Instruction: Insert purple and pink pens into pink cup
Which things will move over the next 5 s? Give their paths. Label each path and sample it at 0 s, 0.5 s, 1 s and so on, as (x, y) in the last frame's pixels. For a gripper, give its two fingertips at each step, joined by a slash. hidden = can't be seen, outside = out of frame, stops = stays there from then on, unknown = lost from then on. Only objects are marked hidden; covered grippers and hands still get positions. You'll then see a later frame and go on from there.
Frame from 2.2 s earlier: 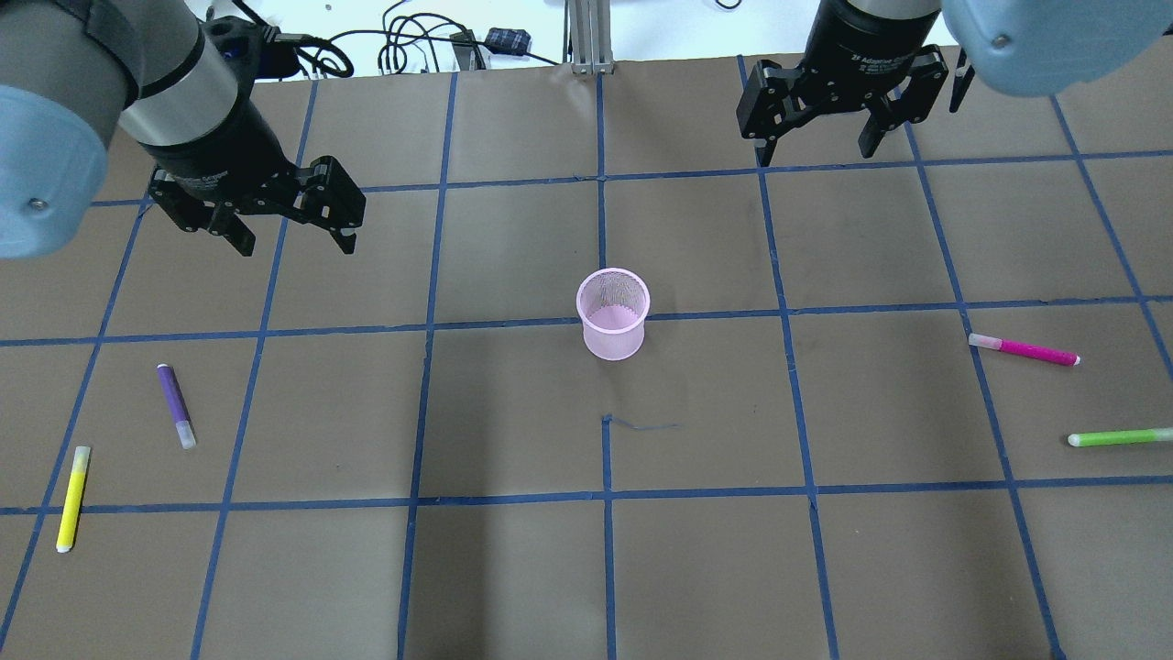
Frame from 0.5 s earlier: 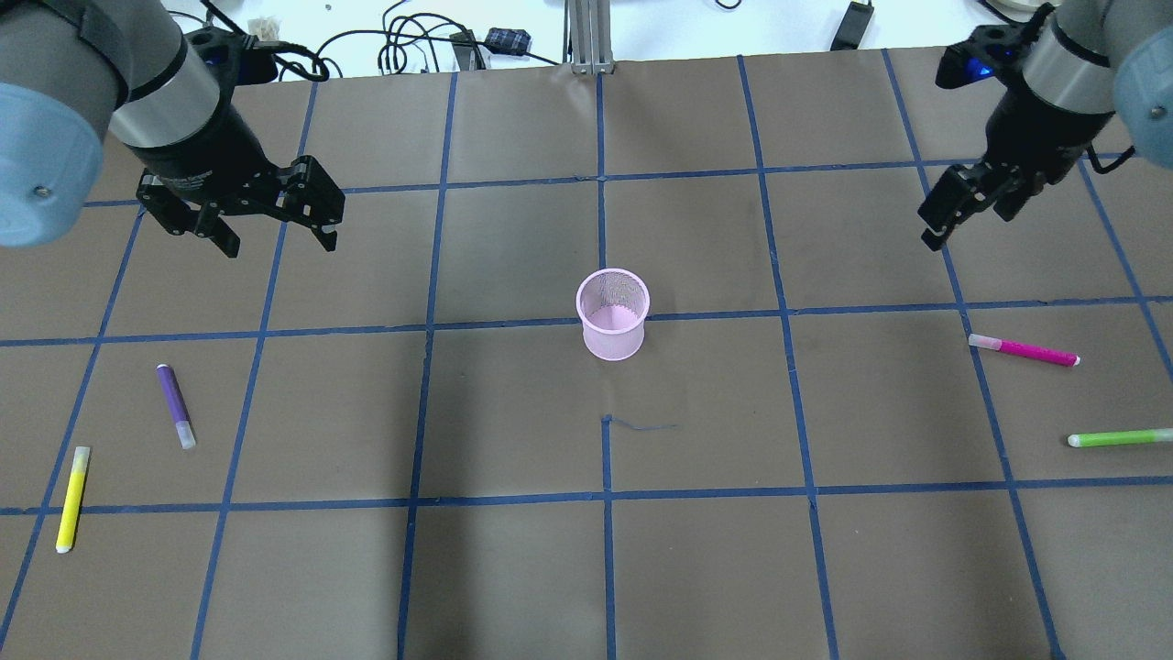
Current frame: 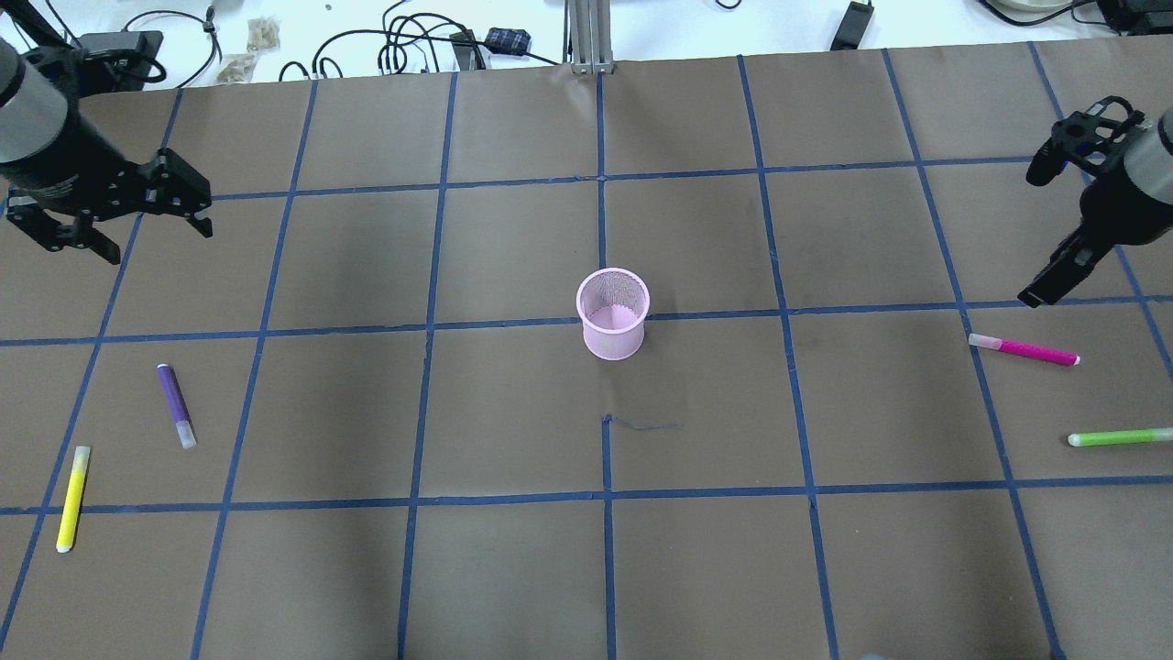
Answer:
pink pen: (1024, 350) (1024, 350) (1024, 350) (1025, 348) (1026, 341) (1028, 333) (972, 293) (877, 231) (769, 227) (676, 235) (645, 261)
purple pen: (176, 405) (176, 405) (176, 405) (176, 405) (176, 405) (176, 405) (177, 405) (178, 405) (169, 387) (153, 362) (148, 350)
robot's left gripper: (106, 263)/(191, 236) (48, 307)/(126, 271) (58, 349)/(127, 310) (84, 367)/(150, 331) (112, 382)/(174, 348) (126, 387)/(182, 356) (137, 388)/(184, 361) (149, 385)/(177, 369) (155, 376)/(166, 370) (132, 337)/(143, 331) (129, 319)/(141, 313)
robot's right gripper: (1030, 302)/(1066, 253) (1064, 336)/(1067, 279) (1072, 359)/(1061, 300) (1063, 368)/(1055, 316) (1054, 363)/(1050, 332) (1056, 350)/(1054, 339) (1031, 297)/(1030, 285) (919, 239)/(918, 225) (771, 214)/(771, 200) (701, 234)/(701, 220) (681, 268)/(680, 255)

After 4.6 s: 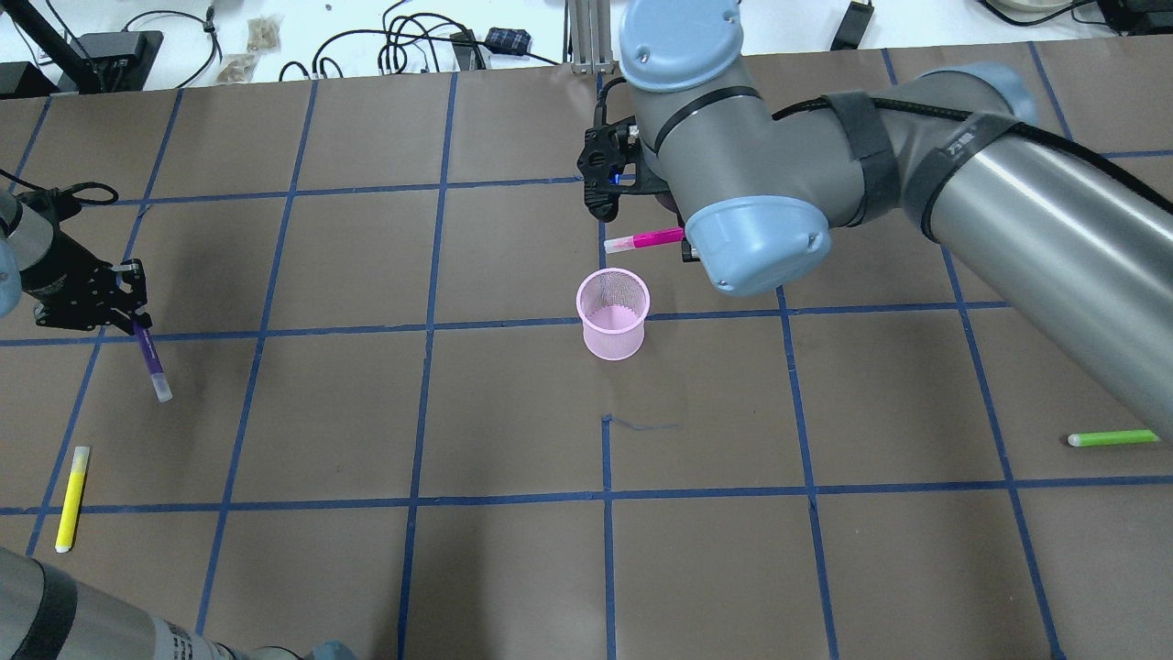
pink pen: (658, 236) (642, 267) (627, 293) hidden (625, 301) (625, 301) (625, 301) (625, 301) (625, 301) (625, 301) hidden
purple pen: (150, 358) (147, 349) (145, 340) (149, 329) (162, 301) (216, 241) (347, 220) (466, 226) (530, 249) (581, 270) hidden
robot's left gripper: (130, 331)/(141, 326) (128, 318)/(140, 312) (124, 310)/(136, 305) (128, 298)/(140, 293) (135, 273)/(148, 268) (203, 195)/(216, 190) (345, 172)/(357, 165) (466, 192)/(477, 184) (517, 217)/(528, 209) (543, 227)/(554, 218) (555, 247)/(565, 239)
robot's right gripper: (697, 240)/(696, 226) (677, 274)/(676, 261) (662, 287)/(660, 275) (648, 295)/(643, 262) (673, 260)/(669, 217) (799, 198)/(807, 151) (838, 196)/(868, 155) (811, 195)/(864, 178) (789, 188)/(850, 185) (791, 178)/(886, 173) (795, 181)/(891, 175)

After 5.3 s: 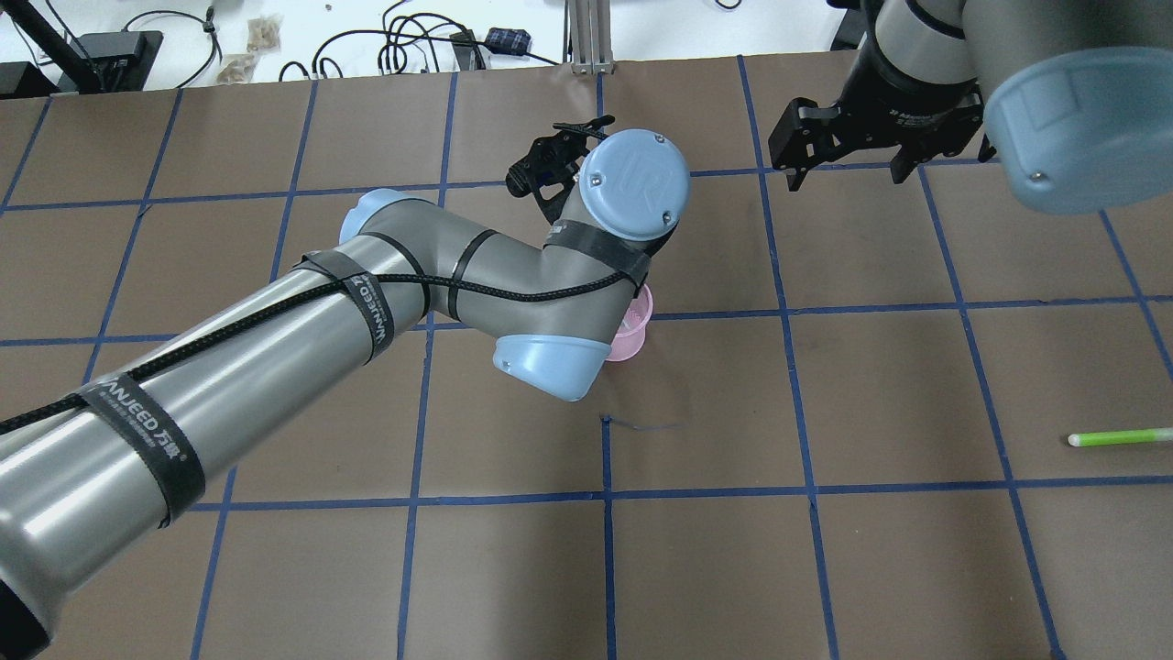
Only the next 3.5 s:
robot's left gripper: (563, 258)/(573, 250) (566, 268)/(589, 250) (547, 263)/(606, 221) (481, 222)/(547, 191) (399, 216)/(476, 198) (330, 222)/(415, 207) (251, 232)/(342, 231) (241, 244)/(333, 244)

